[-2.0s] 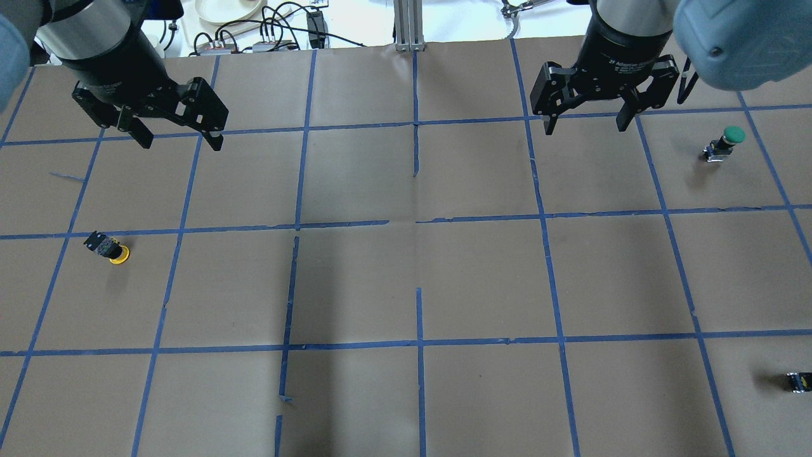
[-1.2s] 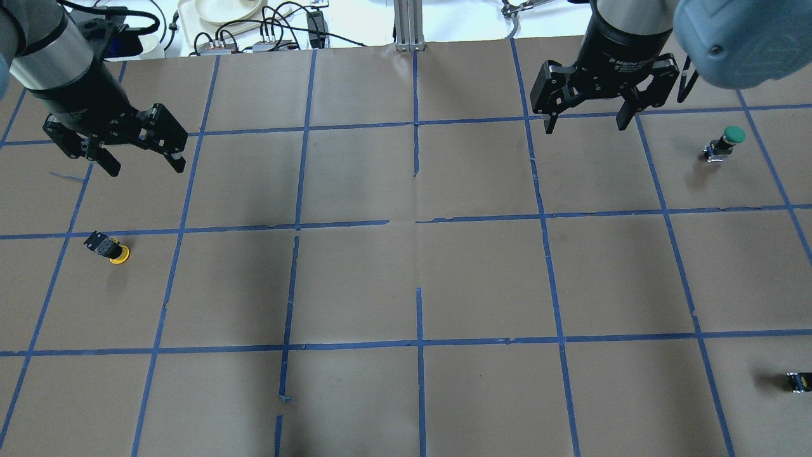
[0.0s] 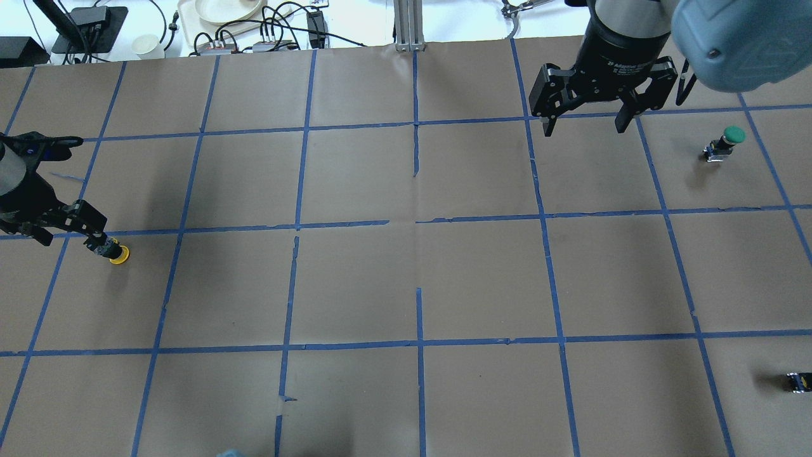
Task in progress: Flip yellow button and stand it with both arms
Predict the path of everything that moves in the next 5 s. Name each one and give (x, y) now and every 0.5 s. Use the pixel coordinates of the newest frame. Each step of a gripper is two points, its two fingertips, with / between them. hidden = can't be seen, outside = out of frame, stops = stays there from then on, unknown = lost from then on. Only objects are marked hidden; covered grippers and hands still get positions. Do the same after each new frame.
yellow push button: (108, 248) (108, 248) (108, 248) (108, 248) (108, 248) (109, 246) (124, 233) (163, 196) (236, 125) (283, 64) (332, 66)
robot's left gripper: (53, 241)/(104, 240) (54, 240)/(96, 245) (71, 239)/(105, 249) (77, 237)/(108, 251) (95, 235)/(121, 253) (100, 239)/(120, 254) (114, 232)/(123, 239) (152, 189)/(160, 195) (233, 121)/(237, 118) (283, 64)/(281, 53) (333, 67)/(328, 53)
robot's right gripper: (551, 131)/(617, 128) (551, 131)/(618, 128) (551, 132)/(617, 129) (550, 132)/(617, 129) (550, 129)/(616, 126) (550, 129)/(616, 126) (549, 129)/(615, 126) (550, 129)/(615, 126) (550, 130)/(615, 127) (569, 118)/(634, 119) (633, 86)/(685, 115)

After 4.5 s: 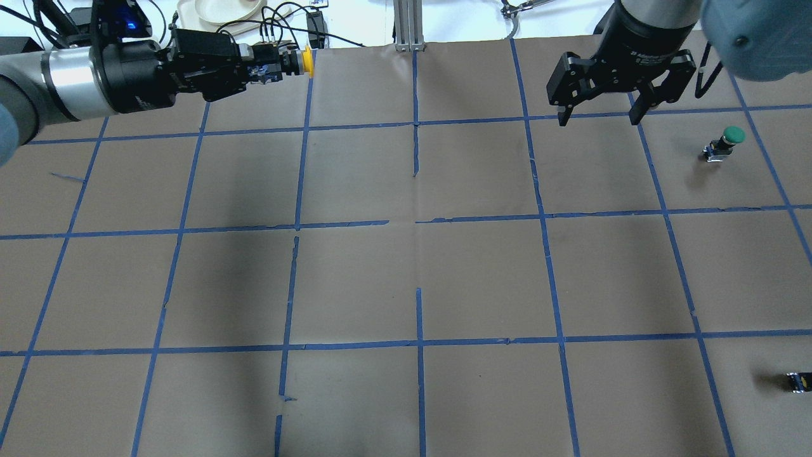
yellow push button: (282, 63) (331, 66) (377, 68) (389, 64) (399, 61) (400, 61) (400, 61) (400, 61) (408, 66) (431, 79) (519, 141)
robot's left gripper: (282, 65)/(280, 53) (332, 66)/(327, 53) (379, 72)/(373, 56) (393, 63)/(386, 47) (398, 64)/(392, 48) (399, 62)/(393, 46) (399, 62)/(392, 46) (399, 60)/(392, 45) (398, 63)/(388, 40) (387, 68)/(365, 24) (379, 53)/(361, 4)
robot's right gripper: (568, 119)/(633, 119) (632, 87)/(685, 115) (635, 58)/(662, 122) (532, 0)/(547, 85) outside/(476, 68) outside/(445, 75) (407, 12)/(431, 84) (405, 35)/(418, 68) (407, 35)/(419, 68) (428, 48)/(441, 79) (512, 133)/(533, 146)

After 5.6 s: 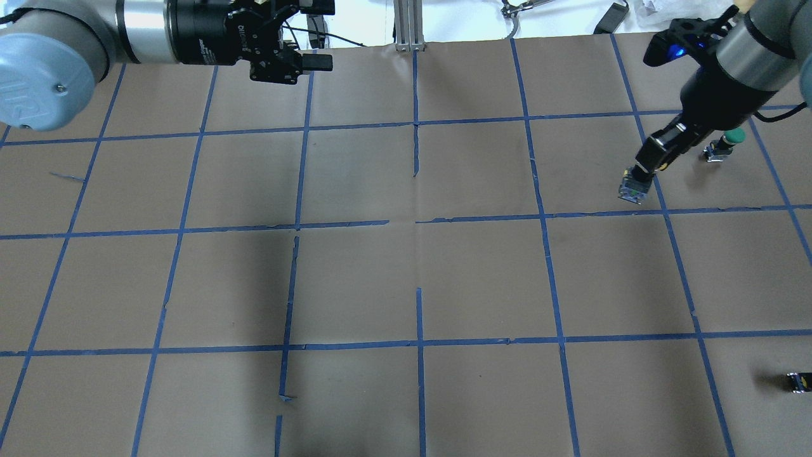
yellow push button: (641, 180) (728, 206) (755, 225) (777, 244) (784, 255) stops
robot's left gripper: (336, 60)/(338, 8) (296, 79)/(321, 37) (225, 104)/(268, 82) (201, 108)/(252, 99) (189, 104)/(242, 99) (184, 109)/(238, 103) (181, 107)/(236, 102) (178, 105)/(232, 99) stops
robot's right gripper: (634, 176)/(653, 166) (734, 210)/(746, 193) (772, 242)/(778, 222) (783, 252)/(785, 232) (792, 263)/(795, 242) (810, 256)/outside outside (750, 106)/(788, 80) (611, 104)/(669, 91) (539, 118)/(605, 119) (530, 119)/(596, 122)

